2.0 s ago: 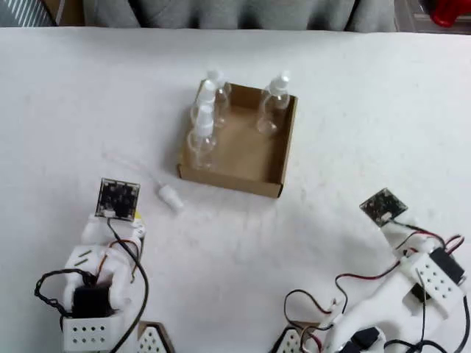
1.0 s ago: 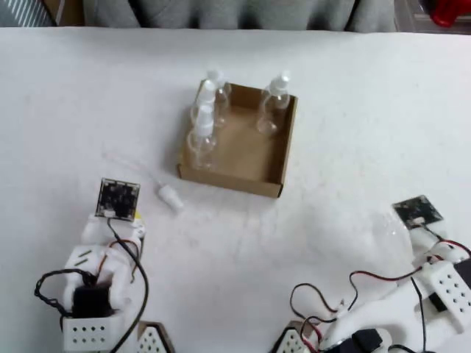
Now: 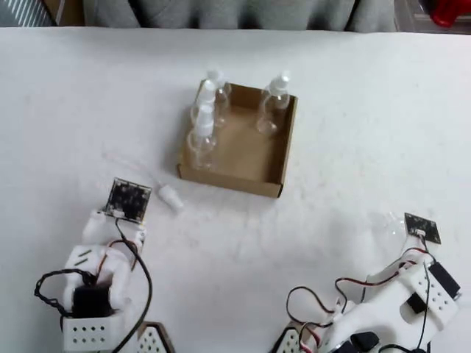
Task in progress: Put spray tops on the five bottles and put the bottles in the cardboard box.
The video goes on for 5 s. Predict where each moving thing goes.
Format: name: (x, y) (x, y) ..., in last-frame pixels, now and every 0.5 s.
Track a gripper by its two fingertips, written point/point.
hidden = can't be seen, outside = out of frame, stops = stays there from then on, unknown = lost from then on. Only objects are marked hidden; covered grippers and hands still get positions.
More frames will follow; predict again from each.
left gripper: (126, 213)/(135, 214) (119, 200)/(125, 203) (123, 204)/(128, 209) (138, 207)/(140, 215) (130, 208)/(129, 218) (149, 201)/(144, 213) (160, 197)/(151, 219) (165, 191)/(155, 213) (156, 193)/(154, 213) (148, 195)/(153, 212) (140, 194)/(155, 203)

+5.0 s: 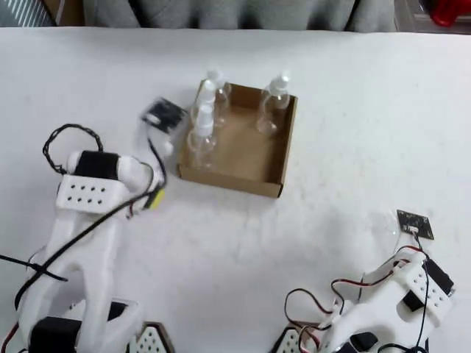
left gripper: (140, 194)/(155, 203) (130, 189)/(150, 188) (128, 190)/(151, 186) (129, 189)/(160, 188) (130, 189)/(160, 187) (130, 188)/(153, 185) (131, 189)/(155, 187) (133, 191)/(161, 192) (135, 190)/(156, 192) (136, 189)/(155, 192) (137, 189)/(168, 195)

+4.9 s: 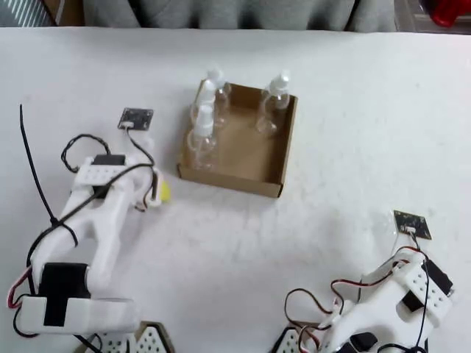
left gripper: (137, 189)/(168, 196) (138, 188)/(169, 194) (141, 189)/(159, 193) stops
right gripper: (366, 276)/(383, 260) (366, 276)/(383, 260) (368, 275)/(386, 259) (411, 265)/(428, 250) (407, 245)/(424, 230) (402, 237)/(420, 218) (398, 237)/(418, 214) (395, 240)/(416, 214) (393, 245)/(413, 214) (396, 250)/(414, 218) (397, 250)/(413, 222)

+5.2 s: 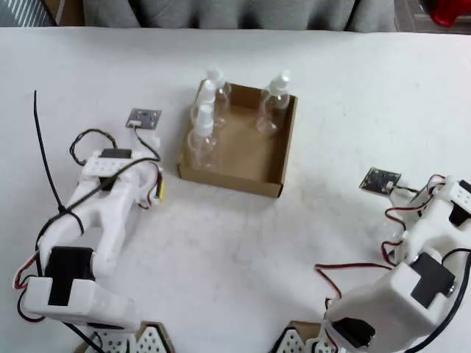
clear plastic bottle: (397, 235) (402, 222) hidden hidden hidden (309, 139) (298, 138) (290, 142) (256, 168) (222, 193) (214, 202)
left gripper: (143, 189)/(155, 193) (143, 189)/(155, 193) (143, 189)/(155, 193) (143, 189)/(155, 193) (143, 189)/(155, 193) (143, 189)/(155, 193) (143, 189)/(155, 193) (143, 189)/(155, 193) (143, 189)/(155, 193) (132, 181)/(145, 183) (98, 143)/(114, 138)
right gripper: (397, 249)/(412, 224) (404, 236)/(418, 210) (419, 216)/(441, 196) (401, 201)/(429, 187) (331, 168)/(364, 160) (292, 143)/(326, 130) (278, 137)/(314, 121) (269, 135)/(308, 125) (233, 163)/(272, 148) (199, 193)/(233, 169) (191, 206)/(221, 180)

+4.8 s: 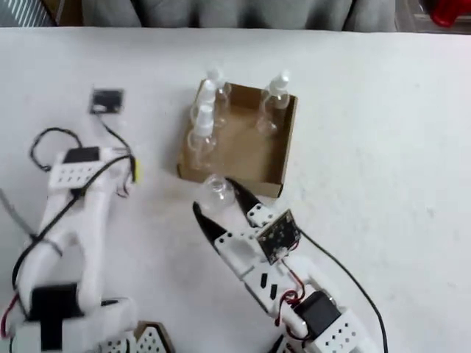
white spray top with tube: hidden (77, 93) (65, 97) (54, 101) (84, 109) (103, 115) (105, 118) (122, 125) (143, 135) (161, 144) (166, 148)
clear plastic bottle: (218, 200) (208, 206) (198, 213) (188, 219) (187, 216) (187, 214) (187, 214) (187, 214) (187, 214) (190, 212) (195, 209)
left gripper: (115, 169)/(130, 168) (72, 103)/(91, 93) (64, 107)/(82, 93) (56, 111)/(73, 93) (82, 118)/(102, 103) (99, 124)/(122, 111) (100, 126)/(123, 113) (116, 130)/(140, 121) (135, 138)/(160, 133) (153, 148)/(178, 146) (158, 152)/(183, 150)
right gripper: (195, 202)/(226, 177) (185, 213)/(213, 185) (174, 220)/(199, 191) (164, 227)/(185, 197) (163, 224)/(184, 195) (163, 222)/(185, 193) (163, 222)/(185, 193) (163, 222)/(185, 193) (163, 222)/(185, 193) (165, 220)/(187, 192) (169, 217)/(191, 189)

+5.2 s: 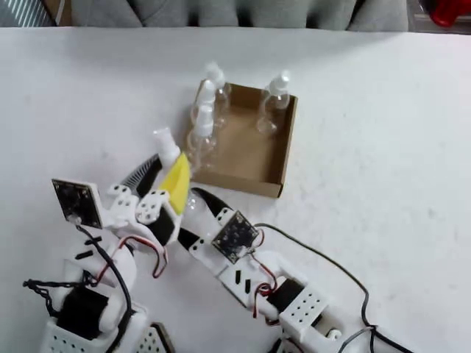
white spray top with tube: (169, 150) (180, 159) (184, 165) (188, 174) (191, 170) (194, 166) (196, 164) (196, 165) (191, 169) (187, 172) (184, 174)
clear plastic bottle: (196, 209) (196, 209) (200, 206) (210, 202) (209, 201) (209, 200) (208, 200) (208, 201) (205, 203) (203, 206) (200, 208)
left gripper: (160, 154)/(184, 152) (170, 163)/(194, 162) (174, 168)/(197, 168) (174, 171)/(219, 177) (153, 163)/(202, 164) (131, 154)/(185, 150) (106, 138)/(144, 126) (128, 135)/(141, 129) (139, 135)/(147, 132) (144, 136)/(152, 133) (149, 138)/(158, 135)
right gripper: (170, 217)/(192, 188) (170, 217)/(192, 188) (174, 213)/(197, 185) (183, 204)/(207, 176) (183, 201)/(208, 174) (184, 197)/(210, 172) (184, 197)/(210, 172) (185, 198)/(210, 173) (181, 201)/(206, 175) (178, 205)/(202, 178) (174, 208)/(199, 181)

